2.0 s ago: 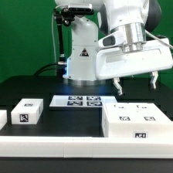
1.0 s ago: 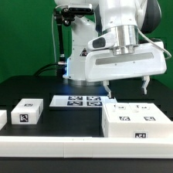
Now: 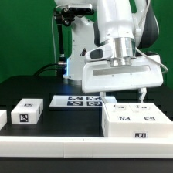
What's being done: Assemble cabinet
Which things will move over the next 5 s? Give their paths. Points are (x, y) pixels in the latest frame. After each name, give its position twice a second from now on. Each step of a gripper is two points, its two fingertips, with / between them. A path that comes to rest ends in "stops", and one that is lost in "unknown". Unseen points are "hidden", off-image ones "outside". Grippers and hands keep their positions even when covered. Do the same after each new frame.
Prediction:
white cabinet body with doors: (136, 121) (136, 121) (136, 121) (136, 121) (136, 121) (137, 117) (136, 113) (137, 106) (137, 103) (135, 100) (137, 102)
gripper: (111, 110)/(137, 107) (113, 114)/(140, 111) (114, 116)/(141, 113) (122, 115)/(131, 114) (122, 115)/(131, 114) (122, 111)/(131, 110) (125, 94)/(134, 93) (129, 80)/(139, 78) (131, 75)/(140, 74) (131, 65)/(141, 64) (132, 68)/(142, 67)

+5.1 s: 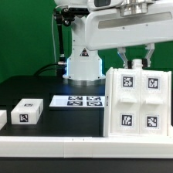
white cabinet body with doors: (138, 103) (139, 107) (139, 109) stops
gripper: (133, 68)/(143, 67) (135, 69)/(146, 68) (137, 73)/(148, 71) (132, 74)/(151, 72) (124, 75)/(159, 71) (107, 54)/(141, 50) (98, 49)/(133, 45) (66, 53)/(98, 51) (65, 54)/(97, 52) (29, 72)/(57, 71) (26, 78)/(54, 77)

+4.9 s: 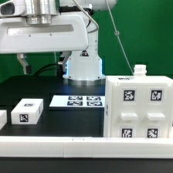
white rectangular cabinet top: (27, 111) (27, 111) (27, 111) (27, 111) (27, 111) (29, 111) (30, 111) (41, 93) (47, 86) (62, 74) (87, 57)
gripper: (30, 73)/(58, 72) (15, 86)/(42, 86) (10, 94)/(37, 95) (11, 96)/(38, 96) (14, 107)/(40, 106) (17, 111)/(42, 110) (19, 111)/(41, 111) (22, 105)/(44, 105) (38, 86)/(61, 84) (46, 78)/(70, 76) (83, 47)/(112, 47)

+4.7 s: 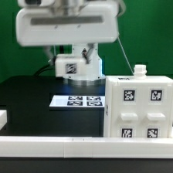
white rectangular cabinet top: (70, 65) (98, 52) (114, 47) (135, 50) (146, 59) (147, 59) (145, 60) (144, 67) stops
gripper: (58, 64)/(84, 62) (87, 48)/(116, 47) (94, 46)/(123, 46) (119, 49)/(148, 48) (127, 58)/(157, 57) (128, 58)/(159, 58) (127, 60)/(156, 59) (128, 67)/(158, 66) (128, 67)/(158, 66) (125, 68)/(160, 67) (124, 67)/(159, 66)

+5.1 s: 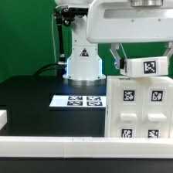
white rectangular cabinet top: (145, 67) (145, 67) (145, 67) (140, 68) stops
gripper: (124, 68)/(159, 67) (127, 68)/(157, 67) (127, 68)/(157, 67) (126, 68)/(155, 69) (127, 68)/(153, 70) (134, 67)/(148, 70) (139, 67)/(139, 71) (141, 68)/(139, 72) (144, 51)/(150, 53) (139, 48)/(165, 49) (131, 53)/(166, 51)

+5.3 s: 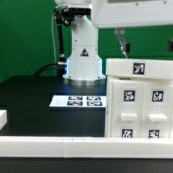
white rectangular cabinet top: (141, 69) (141, 69) (141, 69) (141, 69) (142, 69) (145, 69) (142, 70) (140, 70) (141, 70) stops
gripper: (133, 52)/(169, 51) (137, 53)/(166, 51) (142, 57)/(154, 55) (137, 66)/(150, 63) (136, 66)/(150, 64) (129, 65)/(156, 66) (129, 64)/(160, 66) (131, 65)/(156, 67) (134, 66)/(150, 68) (142, 66)/(145, 69) (144, 58)/(153, 61)

